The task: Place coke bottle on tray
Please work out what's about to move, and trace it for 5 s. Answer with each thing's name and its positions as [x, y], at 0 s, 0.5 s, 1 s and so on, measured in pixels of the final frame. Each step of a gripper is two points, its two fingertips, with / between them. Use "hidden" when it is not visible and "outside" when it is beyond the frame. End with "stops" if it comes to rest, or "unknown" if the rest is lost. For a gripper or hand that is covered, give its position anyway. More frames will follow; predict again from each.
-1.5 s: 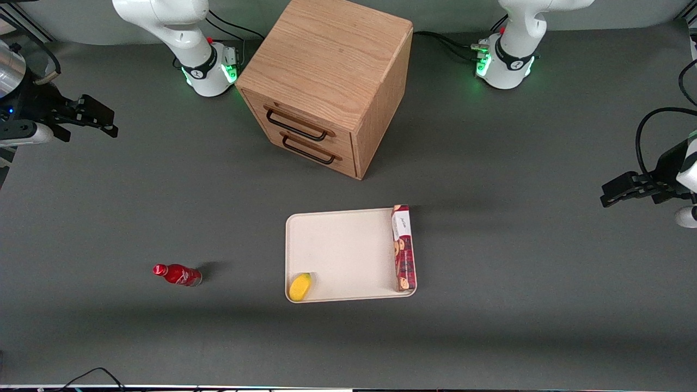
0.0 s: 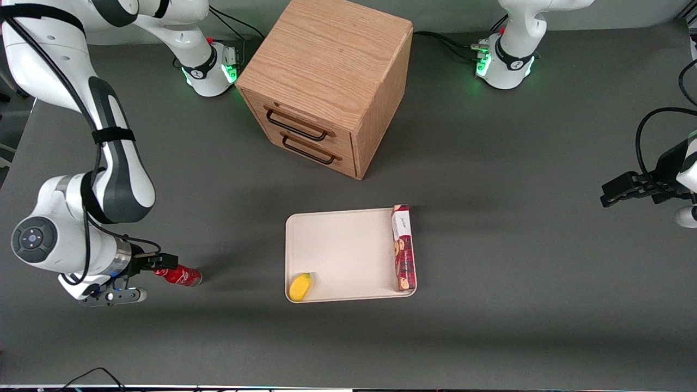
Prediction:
red coke bottle: [179, 274] [179, 274] [169, 266] [144, 227] [213, 187] [279, 215] [298, 227] stops
gripper: [141, 270]/[175, 266] [153, 274]/[177, 272] [157, 274]/[168, 273] [108, 221]/[122, 218] [199, 168]/[213, 169] [264, 214]/[275, 218] [287, 220]/[297, 224] [286, 224]/[296, 228] [278, 220]/[302, 229] [172, 153]/[218, 160] [65, 142]/[109, 146]

